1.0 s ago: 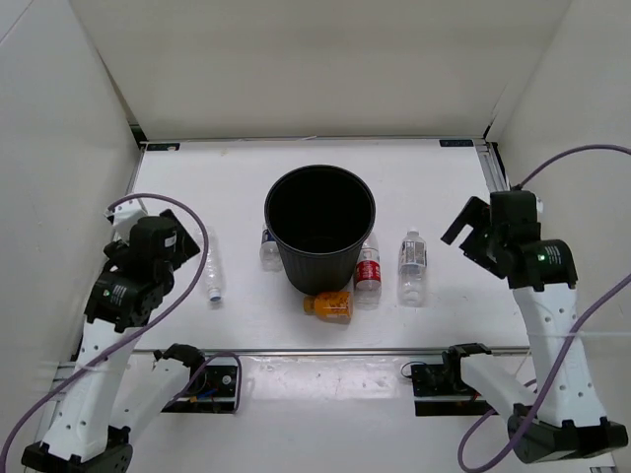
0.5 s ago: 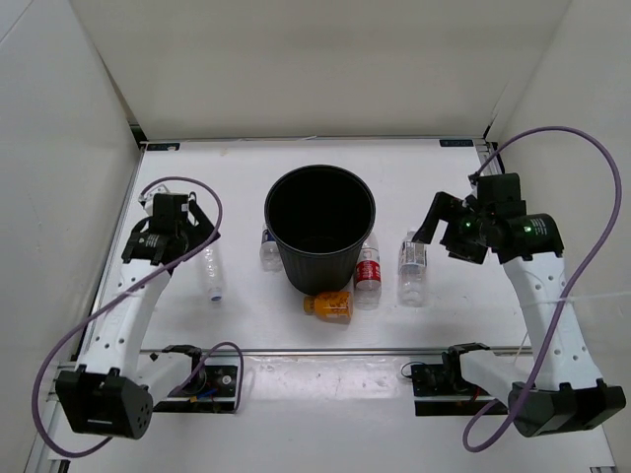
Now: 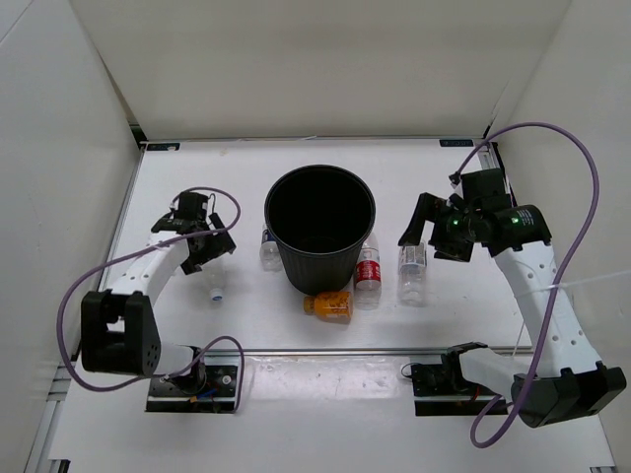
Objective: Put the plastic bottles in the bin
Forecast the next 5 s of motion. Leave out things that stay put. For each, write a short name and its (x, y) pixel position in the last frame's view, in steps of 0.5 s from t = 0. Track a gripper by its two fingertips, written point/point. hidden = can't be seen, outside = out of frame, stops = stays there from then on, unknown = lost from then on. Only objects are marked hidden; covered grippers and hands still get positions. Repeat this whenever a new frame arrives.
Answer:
slim clear unlabelled bottle: (212, 265) (217, 262) (219, 176) (284, 175) (324, 226) (330, 242) stops
clear bottle with white cap and blue-white label: (412, 267) (412, 267) (412, 267) (412, 267) (412, 267) (415, 267) (406, 203) (360, 160) (302, 231) stops
small bottle with dark blue label: (270, 246) (270, 246) (270, 246) (270, 246) (270, 246) (270, 246) (270, 246) (270, 246) (270, 246) (267, 239) (251, 199)
robot's left gripper: (200, 267)/(229, 251) (206, 273)/(226, 263) (212, 175)/(234, 161) (289, 185)/(315, 180) (284, 175)/(323, 170) (226, 213)/(264, 201) (194, 253)/(227, 233) (197, 267)/(226, 247) (213, 252)/(240, 235) (249, 233)/(272, 222) (265, 239)/(276, 233)
robot's right gripper: (400, 242)/(434, 254) (403, 245)/(436, 256) (406, 250)/(440, 261) (407, 250)/(441, 262) (411, 251)/(444, 265) (401, 263)/(427, 275) (413, 204)/(435, 218) (320, 153)/(356, 157) (340, 186)/(378, 187) (368, 191)/(407, 193) (387, 185)/(425, 191)

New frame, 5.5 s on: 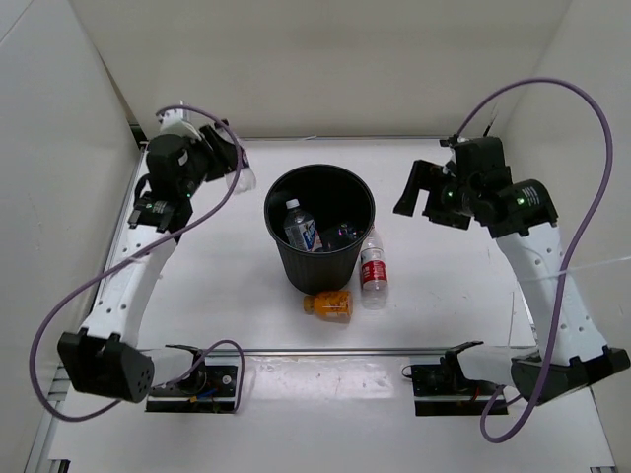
small bottle with dark blue label: (235, 160) (318, 214) (330, 231) (328, 232) (328, 232) hidden hidden hidden hidden hidden hidden
bottle with red label and red cap: (373, 267) (373, 267) (375, 268) (396, 243) (343, 152) (342, 208) stops
robot's left gripper: (225, 153)/(241, 148) (316, 174)/(344, 179) (261, 169)/(295, 170) (211, 248)/(244, 233) (219, 285)/(248, 267) (211, 280)/(239, 259) (205, 293)/(232, 272) (201, 298)/(229, 277) (199, 305)/(227, 284) (197, 307)/(225, 285) (202, 316)/(227, 292)
robot's right gripper: (396, 209)/(432, 218) (386, 242)/(417, 255) (364, 256)/(388, 263) (382, 240)/(401, 247) (324, 152)/(355, 156) (397, 227)/(432, 232) (373, 301)/(397, 288) (338, 326)/(353, 294) (324, 315)/(337, 283) (320, 318)/(329, 292) (335, 330)/(341, 310)

